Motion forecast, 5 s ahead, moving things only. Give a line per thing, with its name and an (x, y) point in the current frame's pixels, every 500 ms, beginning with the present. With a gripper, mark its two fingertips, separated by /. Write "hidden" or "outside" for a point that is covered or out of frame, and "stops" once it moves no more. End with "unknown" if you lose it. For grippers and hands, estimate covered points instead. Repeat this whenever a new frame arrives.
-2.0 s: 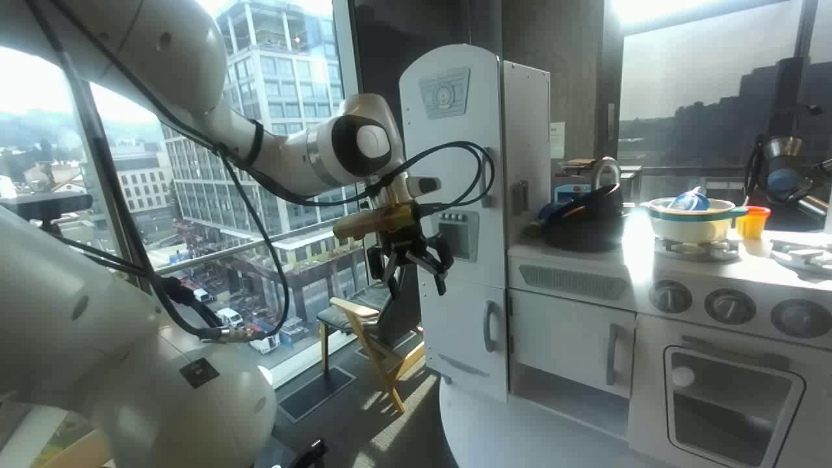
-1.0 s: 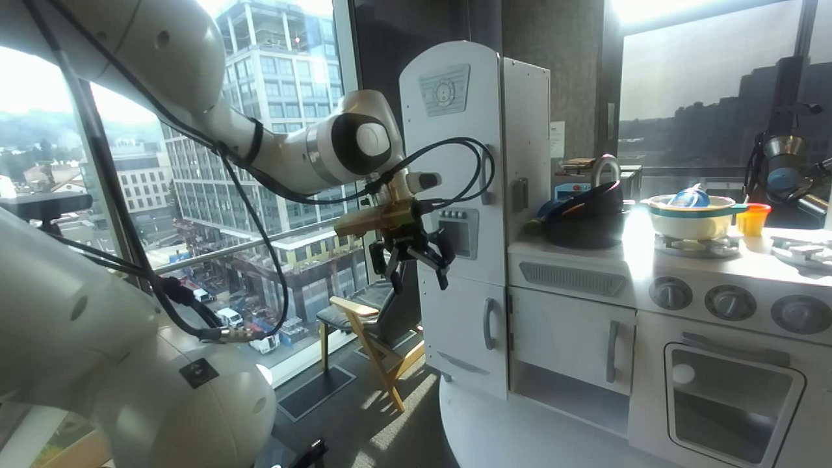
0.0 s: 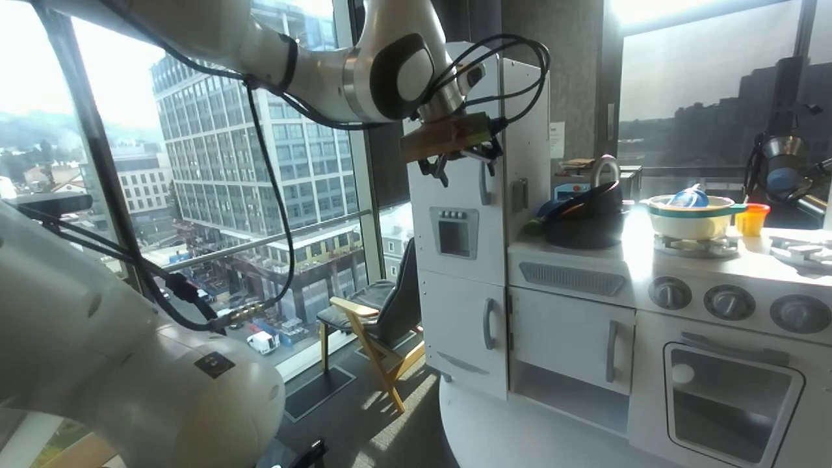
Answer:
white arched toy fridge door: (455, 164) (455, 164) (455, 164) (455, 164) (455, 164) (454, 164) (449, 165) (442, 167) (432, 170) (418, 172) (397, 174)
gripper: (492, 174)/(449, 185) (512, 163)/(472, 175) (510, 165)/(470, 175) (498, 150)/(456, 160) (494, 168)/(452, 175) (485, 182)/(444, 188) (479, 187)/(435, 191) (507, 167)/(462, 177) (567, 160)/(519, 176) (520, 170)/(479, 175) (479, 176)/(437, 182)

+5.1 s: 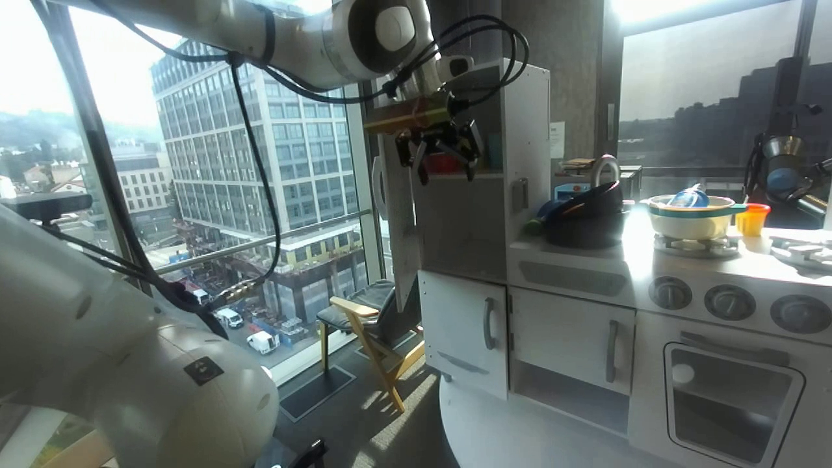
white arched toy fridge door: (394, 174) (374, 173) (370, 171) (367, 168) (361, 168) stops
gripper: (471, 180)/(428, 185) (411, 204)/(370, 207) (402, 211)/(363, 215) (446, 239)/(407, 244) (474, 277)/(436, 279) (486, 294)/(447, 294) (498, 280)/(460, 283) (502, 286)/(464, 293) stops

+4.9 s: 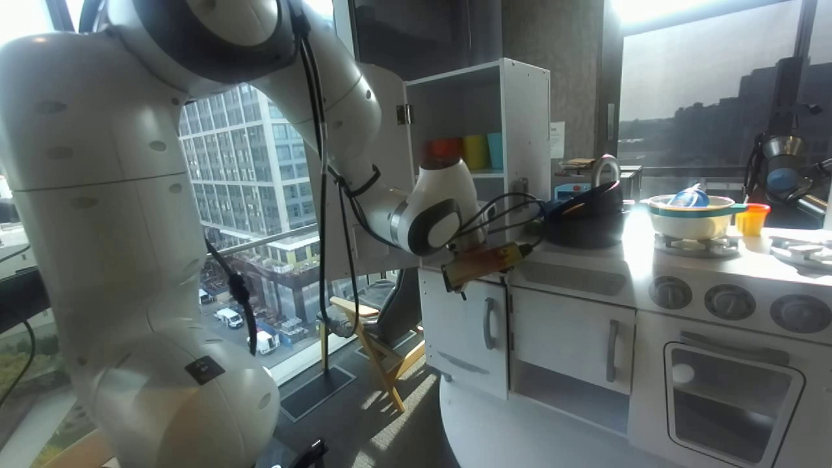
gripper: (501, 285)/(465, 298) (502, 286)/(467, 299) (504, 282)/(467, 295) (501, 281)/(465, 293) (505, 293)/(469, 303) (498, 302)/(460, 309) (484, 299)/(445, 308) (486, 284)/(450, 299) (475, 298)/(439, 313) (469, 285)/(435, 299) (476, 276)/(443, 292)

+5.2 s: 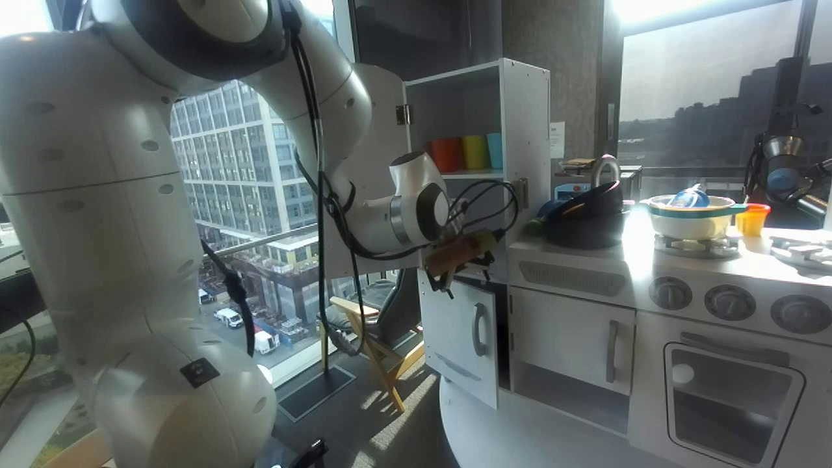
white toy freezer door: (459, 335) (459, 336) (455, 338) (443, 341) (431, 345) (410, 344) (390, 338) (380, 328) stops
gripper: (485, 279)/(453, 297) (501, 293)/(467, 309) (490, 311)/(453, 323) (468, 314)/(432, 324) (446, 316)/(409, 327) (411, 322)/(373, 333) (362, 328)/(321, 334) (374, 305)/(333, 309) (437, 289)/(397, 289) (481, 292)/(440, 284) (498, 298)/(456, 288)

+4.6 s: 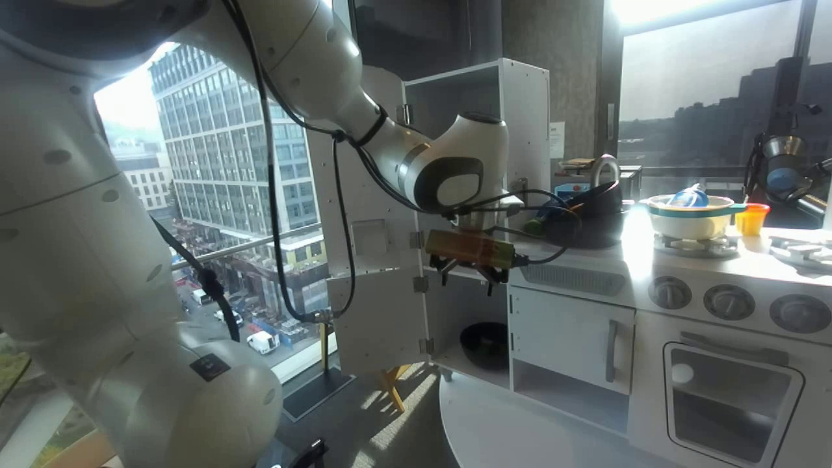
gripper: (489, 294)/(447, 286) (498, 298)/(456, 288) (507, 304)/(463, 299) (535, 312)/(488, 307) (545, 317)/(500, 311) (579, 340)/(532, 334) (631, 367)/(580, 358) (637, 359)/(587, 352) (618, 366)/(570, 362) (601, 370)/(553, 368) (592, 381)/(542, 380)

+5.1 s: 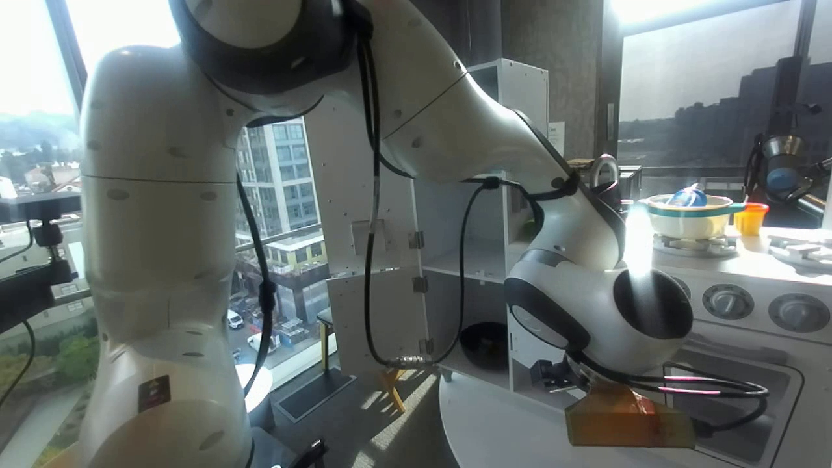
white cabinet door with gray handle: (564, 348) (563, 350) (563, 350) (563, 350) (563, 350) (560, 350) (533, 353) (506, 355) (474, 347) (459, 332) (456, 327)
gripper: (598, 388)/(546, 388) (637, 371)/(578, 368) (677, 345)/(613, 335) (687, 318)/(622, 305) (669, 322)/(608, 309) (665, 338)/(605, 323) (647, 350)/(587, 338) (605, 369)/(547, 360) (548, 370)/(495, 365) (567, 329)/(515, 319) (637, 319)/(580, 305)

